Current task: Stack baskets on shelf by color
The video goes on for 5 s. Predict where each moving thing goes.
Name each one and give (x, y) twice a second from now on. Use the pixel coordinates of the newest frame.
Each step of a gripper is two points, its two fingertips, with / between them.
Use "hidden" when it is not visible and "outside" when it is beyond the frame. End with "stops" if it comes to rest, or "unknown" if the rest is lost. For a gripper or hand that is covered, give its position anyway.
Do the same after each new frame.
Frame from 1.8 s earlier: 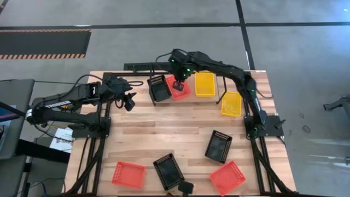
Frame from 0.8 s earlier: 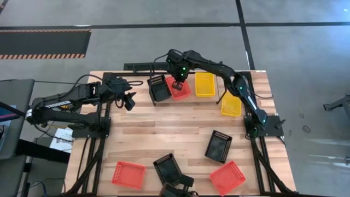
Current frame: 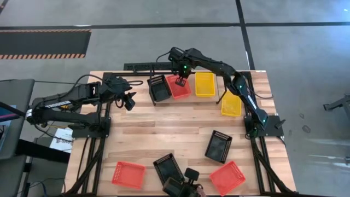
robot's left gripper: (132, 88)/(136, 92) (133, 88)/(136, 92) (133, 88)/(136, 93) (133, 88)/(136, 93) (133, 88)/(136, 93) (133, 89)/(137, 93) (163, 83)/(163, 83) (165, 84)/(165, 84) (163, 84)/(163, 84) (161, 84)/(161, 84) (165, 81)/(165, 81)
robot's right gripper: (183, 77)/(183, 77) (185, 78)/(185, 78) (191, 80)/(191, 80) (183, 78)/(183, 78) (168, 87)/(168, 87) (163, 88)/(163, 88) (193, 58)/(193, 58) (225, 62)/(225, 62) (229, 68)/(229, 68) stops

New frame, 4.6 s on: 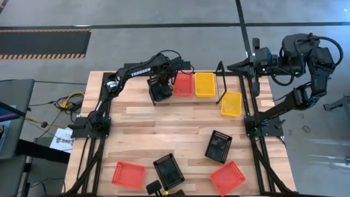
robot's left gripper: (162, 84)/(162, 84) (165, 81)/(165, 81) (164, 80)/(164, 80) (170, 82)/(170, 82) (171, 82)/(171, 82) (174, 82)/(174, 82) (182, 89)/(182, 89) (178, 93)/(178, 93) (156, 98)/(156, 98) (137, 127)/(137, 127) (128, 151)/(128, 151)
robot's right gripper: (227, 69)/(227, 69) (227, 69)/(227, 69) (227, 69)/(227, 69) (227, 69)/(227, 69) (228, 70)/(228, 70) (227, 70)/(227, 70) (223, 72)/(223, 72) (220, 75)/(220, 75) (231, 72)/(231, 72) (230, 72)/(230, 72) (222, 72)/(222, 72)

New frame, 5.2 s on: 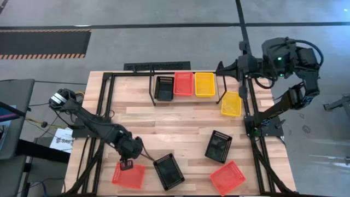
red plastic basket: (129, 175) (129, 175) (129, 175) (129, 170) (136, 141) (148, 91) (151, 81) (155, 68) (159, 59) (171, 56) (177, 54)
robot's left gripper: (131, 157)/(131, 157) (136, 151)/(136, 151) (134, 164)/(133, 167) (133, 161)/(132, 167) (138, 138)/(138, 138) (139, 88)/(139, 88) (143, 76)/(143, 76) (150, 62)/(150, 62) (154, 56)/(154, 56) (168, 51)/(168, 51) (171, 52)/(171, 52)
robot's right gripper: (217, 73)/(217, 73) (212, 75)/(212, 75) (215, 76)/(215, 76) (215, 77)/(215, 77) (215, 77)/(215, 76) (217, 57)/(217, 57) (189, 61)/(189, 61) (181, 55)/(183, 54) (173, 65)/(176, 61) (179, 63)/(187, 57) (185, 59)/(192, 53)

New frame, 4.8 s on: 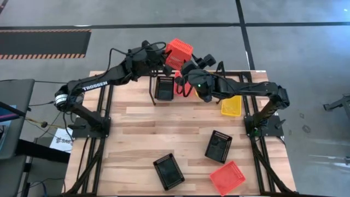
red plastic basket: (178, 54) (176, 55) (175, 56) (181, 55) (189, 54) (186, 70) (192, 72) (199, 71) (206, 71) (187, 81) (191, 83)
robot's left gripper: (172, 51)/(172, 51) (171, 53)/(171, 53) (170, 55)/(170, 55) (169, 59)/(173, 67) (141, 65)/(148, 73) (132, 68)/(139, 76) stops
robot's right gripper: (185, 59)/(192, 54) (186, 58)/(189, 55) (189, 54)/(189, 54) (193, 55)/(193, 55) (201, 49)/(201, 49) (196, 61)/(196, 61) (181, 67)/(181, 67) (190, 57)/(190, 57) (214, 64)/(214, 64) (197, 73)/(197, 73) (198, 76)/(198, 76)

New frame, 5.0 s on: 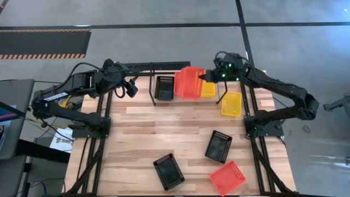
red plastic basket: (191, 83) (193, 72) (180, 73) (183, 78) (183, 81) (184, 82) (185, 84) stops
robot's right gripper: (198, 76)/(198, 76) (198, 65)/(198, 65) (185, 65)/(185, 65) (189, 72)/(190, 72) (188, 75)/(188, 75) (192, 76)/(192, 76) (190, 77)/(192, 76) (183, 72)/(185, 71) (208, 82)/(210, 81) (231, 90)/(234, 89) (241, 106)/(243, 105)

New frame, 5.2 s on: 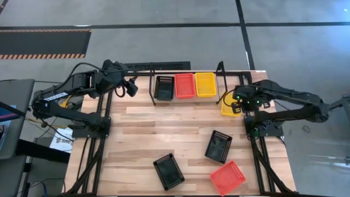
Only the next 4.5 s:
robot's right gripper: (244, 111)/(247, 110) (239, 112)/(248, 111) (233, 111)/(241, 111) (229, 107)/(237, 109) (228, 114)/(236, 115) (237, 117)/(245, 117) (236, 109)/(244, 110) (236, 107)/(243, 109) (236, 108)/(242, 110) (235, 114)/(241, 115)

